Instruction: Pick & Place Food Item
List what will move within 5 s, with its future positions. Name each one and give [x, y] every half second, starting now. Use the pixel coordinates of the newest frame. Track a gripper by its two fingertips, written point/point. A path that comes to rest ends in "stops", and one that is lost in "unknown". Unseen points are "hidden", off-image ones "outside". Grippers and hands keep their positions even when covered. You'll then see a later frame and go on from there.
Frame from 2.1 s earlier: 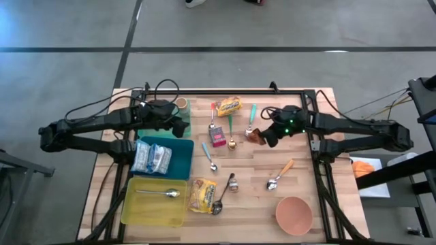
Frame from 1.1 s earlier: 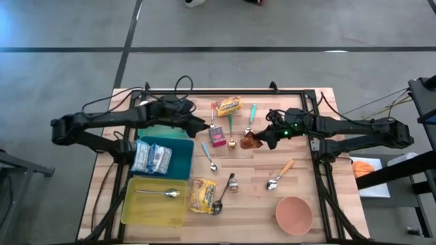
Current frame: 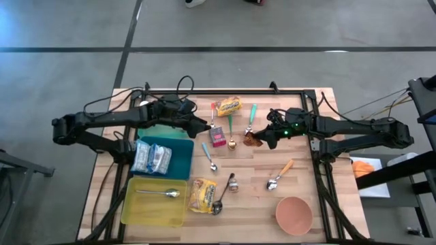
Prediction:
brown snack packet: [253, 140] [252, 140] [250, 139] [250, 139] [250, 139] [250, 139] [250, 139] [249, 139] [248, 140] [247, 140] [240, 143]
robot's left gripper: [207, 123]/[211, 128] [207, 123]/[211, 128] [209, 122]/[212, 127] [209, 121]/[213, 126] [209, 122]/[212, 127] [210, 123]/[212, 129] [212, 125]/[212, 132] [215, 120]/[215, 128] [215, 120]/[214, 129] [224, 128]/[223, 139] [236, 133]/[234, 144]
robot's right gripper: [252, 136]/[252, 136] [252, 136]/[252, 136] [251, 135]/[251, 135] [251, 134]/[251, 134] [251, 134]/[251, 134] [251, 135]/[251, 135] [250, 134]/[250, 134] [250, 135]/[250, 135] [249, 135]/[249, 135] [247, 134]/[247, 134] [242, 136]/[242, 136]

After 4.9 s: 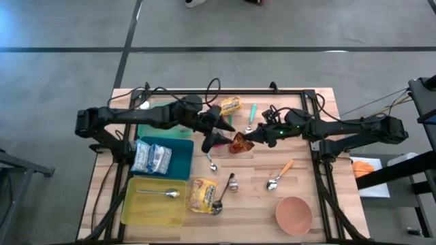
brown snack packet: [241, 144] [238, 143] [236, 143] [234, 146] [217, 136] [196, 122] [175, 109] [162, 106] stops
robot's left gripper: [235, 131]/[233, 143] [238, 133]/[236, 144] [236, 143]/[234, 147] [234, 146]/[234, 146] [228, 141]/[228, 141] [196, 112]/[196, 112] [175, 108]/[175, 108] [162, 107]/[162, 107] [165, 105]/[165, 105] stops
robot's right gripper: [242, 137]/[242, 137] [238, 137]/[238, 137] [235, 138]/[235, 138] [235, 139]/[235, 139] [237, 142]/[235, 139] [237, 136]/[234, 131] stops

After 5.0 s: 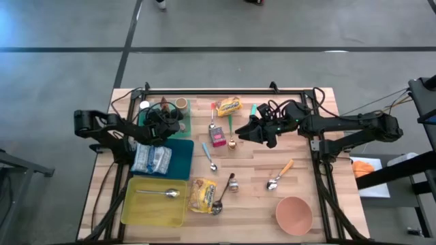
robot's left gripper: [166, 107]/[166, 107] [166, 107]/[166, 107] [167, 108]/[169, 107] [170, 109]/[172, 108] [171, 109]/[173, 109] [168, 109]/[175, 108] [166, 107]/[176, 104] [168, 103]/[178, 102] [171, 102]/[180, 102] [173, 98]/[183, 100] [181, 97]/[191, 100]

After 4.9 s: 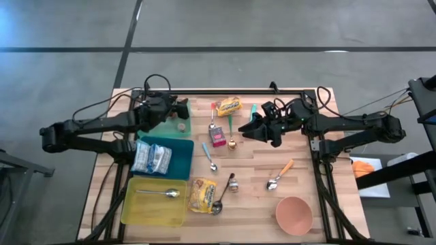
robot's left gripper: [178, 96]/[188, 99] [190, 100]/[198, 105] [197, 111]/[201, 116] [197, 119]/[202, 123] [192, 123]/[197, 129] [193, 123]/[198, 129] [190, 126]/[195, 133] [190, 126]/[194, 134] [190, 127]/[194, 134] [190, 127]/[195, 134] [192, 130]/[199, 132]
robot's right gripper: [242, 134]/[238, 129] [240, 129]/[238, 125] [239, 126]/[239, 123] [250, 124]/[257, 119] [251, 125]/[259, 122] [247, 125]/[256, 124] [247, 124]/[255, 123] [251, 122]/[252, 122] [250, 125]/[255, 124] [252, 124]/[252, 124] [249, 126]/[249, 126]

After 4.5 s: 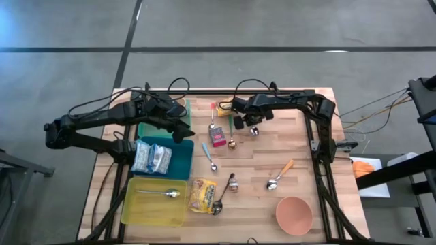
mint-handled spoon: [251, 120] [247, 125] [242, 131] [238, 136] [236, 137] [235, 138] [235, 138] [234, 139] [234, 138] [233, 140] [210, 150]
robot's left gripper: [190, 127]/[195, 134] [192, 130]/[199, 132] [216, 123]/[221, 121] [223, 127]/[228, 124] [224, 129]/[228, 126] [226, 129]/[227, 129] [225, 131]/[228, 129] [224, 132]/[228, 130] [226, 131]/[227, 131] [226, 132]/[227, 132] [202, 139]/[202, 139]
robot's right gripper: [252, 124]/[252, 124] [249, 126]/[249, 126] [251, 132]/[252, 132] [243, 140]/[243, 139] [238, 142]/[238, 141] [236, 144]/[236, 143] [236, 144]/[236, 143] [236, 143]/[236, 142] [234, 143]/[235, 143] [233, 147]/[236, 140] [237, 148]/[241, 137]

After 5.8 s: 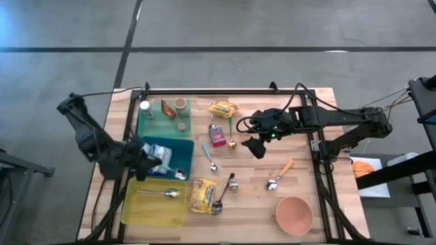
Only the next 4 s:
mint-handled spoon: [172, 170] [171, 176] [170, 183] [170, 188] [168, 188] [169, 185] stops
yellow tray: [155, 201] [155, 201] [155, 201] [156, 200] [159, 199] [160, 197] stops
silver spoon: [159, 193] [159, 193] [159, 193] [159, 191] [161, 189] [162, 187] stops
robot's left gripper: [162, 161]/[163, 162] [160, 174]/[161, 176] [162, 181]/[163, 182] [163, 183]/[163, 184] [160, 186]/[160, 188] [158, 185]/[158, 187] [159, 182]/[160, 184] [159, 185]/[160, 187] [158, 186]/[160, 190]
robot's right gripper: [242, 144]/[247, 133] [241, 143]/[247, 134] [241, 143]/[248, 135] [241, 144]/[248, 136] [241, 145]/[247, 136] [241, 146]/[247, 137] [241, 146]/[247, 137] [242, 146]/[247, 137] [239, 153]/[244, 142]

